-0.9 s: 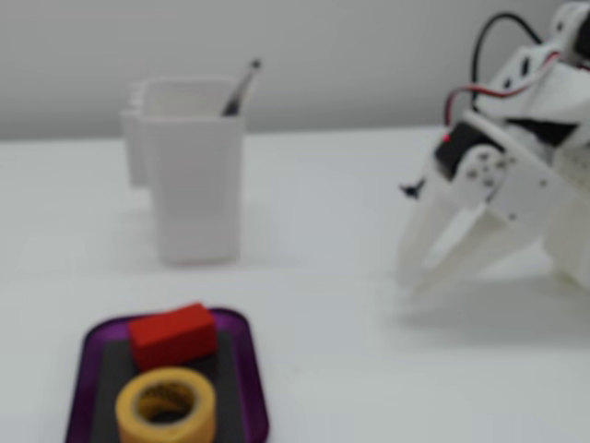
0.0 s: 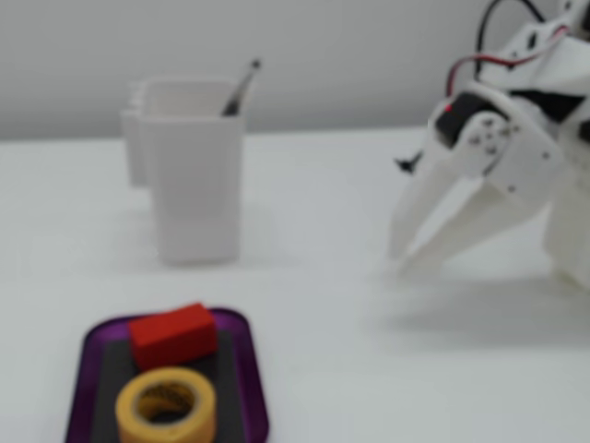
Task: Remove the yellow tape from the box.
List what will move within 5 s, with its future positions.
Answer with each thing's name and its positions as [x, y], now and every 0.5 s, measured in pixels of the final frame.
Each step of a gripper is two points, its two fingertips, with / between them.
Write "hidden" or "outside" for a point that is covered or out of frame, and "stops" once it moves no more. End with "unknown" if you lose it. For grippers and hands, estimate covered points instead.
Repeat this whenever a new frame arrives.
yellow tape roll: [167, 413] [167, 413] [167, 413] [167, 413] [167, 413] [167, 413] [170, 410] [183, 391] [236, 293] [328, 225] [346, 322]
gripper: [420, 196]/[420, 196] [413, 161]/[408, 155] [337, 192]/[323, 180] [269, 302]/[251, 279] [241, 341]/[226, 316] [242, 361]/[227, 334] [241, 375]/[229, 354] [237, 374]/[236, 372] [228, 228]/[227, 227] [385, 241]/[384, 240] [364, 260]/[362, 257]

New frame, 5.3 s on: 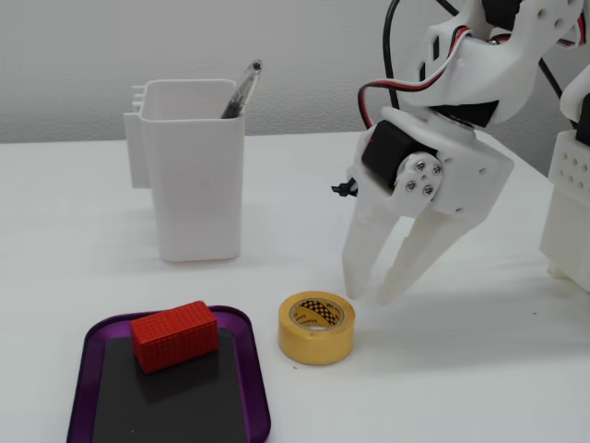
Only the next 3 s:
gripper: [375, 260]/[370, 253] [428, 91]/[421, 86] [442, 206]/[433, 196] [450, 237]/[447, 234] [459, 271]/[459, 270] stops

